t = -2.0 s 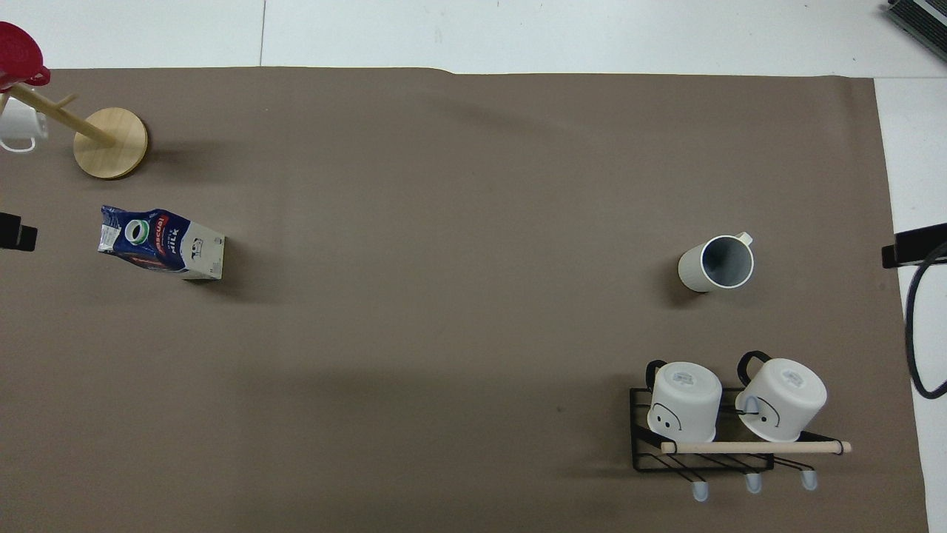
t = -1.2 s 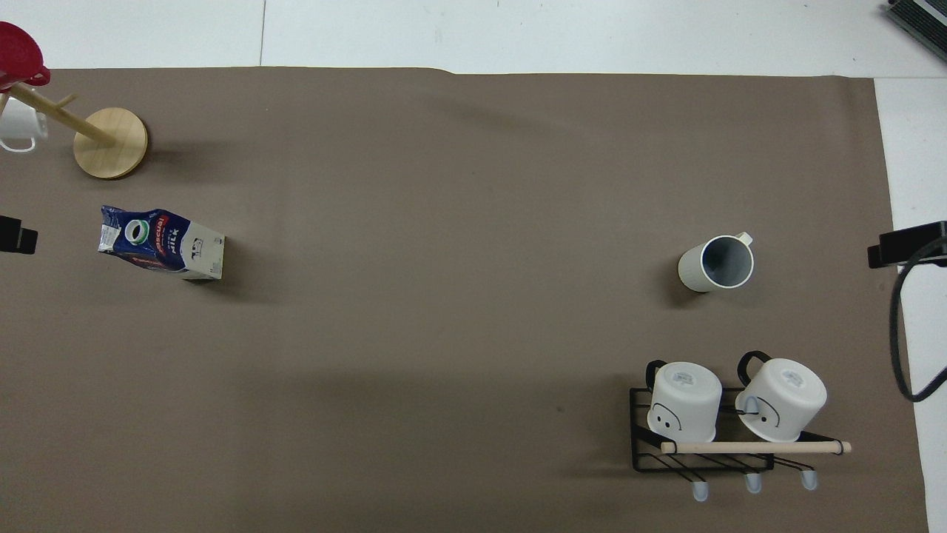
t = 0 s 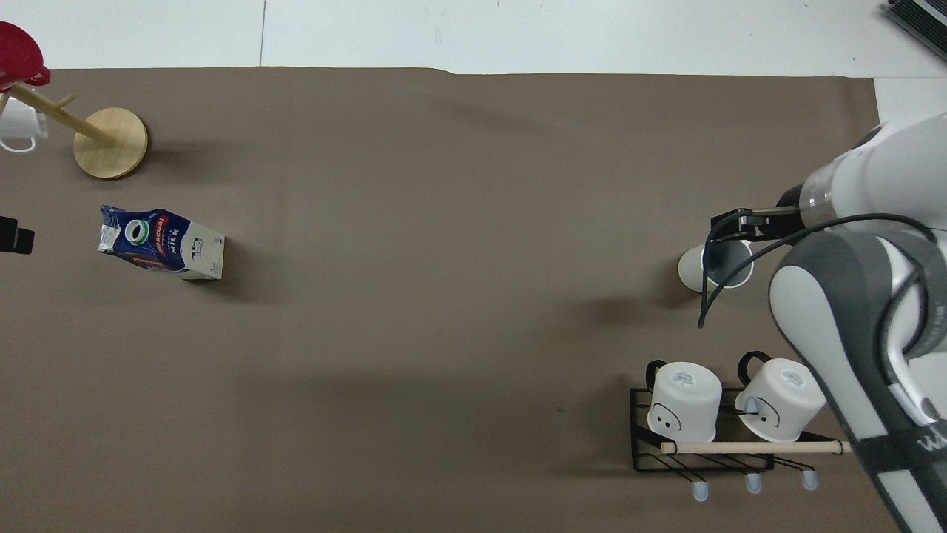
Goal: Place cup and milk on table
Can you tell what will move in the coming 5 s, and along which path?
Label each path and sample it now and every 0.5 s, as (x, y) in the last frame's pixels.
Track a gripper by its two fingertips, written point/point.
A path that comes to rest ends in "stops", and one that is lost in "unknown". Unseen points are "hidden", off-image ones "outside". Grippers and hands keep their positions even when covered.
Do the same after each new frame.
white cup with grey interior: (716, 264) (716, 264) (716, 264) (716, 264) hidden (709, 241) (674, 226) (589, 249) hidden hidden hidden
right gripper: (710, 225)/(713, 243) (677, 238)/(680, 256) (674, 242)/(678, 260) (676, 245)/(681, 262) (682, 244)/(688, 259) (679, 222)/(683, 238) (649, 204)/(656, 220) (564, 225)/(573, 238) (509, 244)/(519, 255) (488, 254)/(499, 265) (482, 259)/(493, 270)

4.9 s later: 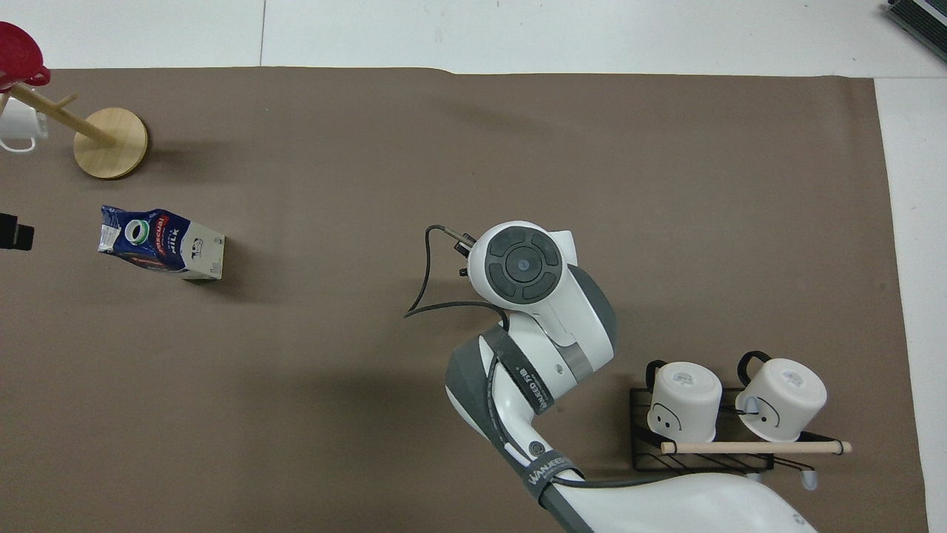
blue and white milk carton: (163, 244) (163, 244) (163, 244) (163, 244) (163, 244) (163, 243) (204, 228) (337, 238) (403, 255) (420, 267) (420, 266)
left gripper: (34, 228)/(31, 249) (35, 221)/(33, 240) (106, 198)/(103, 215) (139, 202)/(136, 221) (167, 211)/(164, 231) (165, 217)/(162, 239) (209, 206)/(204, 229) (353, 214)/(351, 236) (430, 233)/(429, 255) (454, 245)/(452, 266) (433, 240)/(432, 261)
right gripper: (482, 259)/(493, 269) (479, 258)/(494, 272) (477, 242)/(490, 259) (511, 213)/(518, 228) (576, 200)/(576, 216) (700, 233)/(702, 252) (803, 246)/(805, 265) (855, 227)/(856, 247) (901, 242)/(901, 263) (904, 265)/(905, 286) (890, 272)/(891, 292)

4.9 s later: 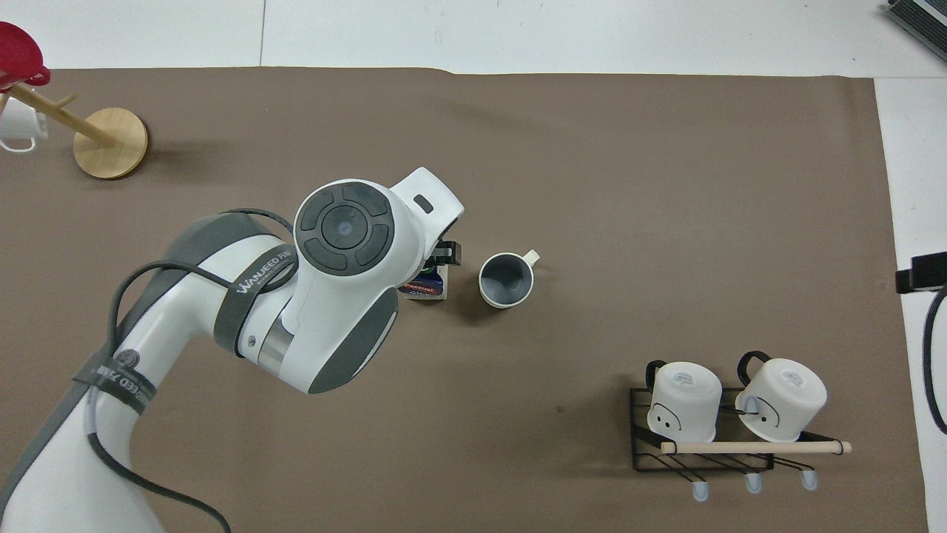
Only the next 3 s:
left gripper: (460, 244)/(459, 265) (363, 229)/(362, 252) (213, 215)/(211, 239) (83, 213)/(81, 236) (46, 216)/(44, 237) stops
right gripper: (895, 272)/(897, 293) (876, 269)/(876, 290) (867, 268)/(868, 289) (867, 268)/(869, 289) (867, 271)/(868, 292) (861, 277)/(862, 298) (866, 286)/(867, 306)

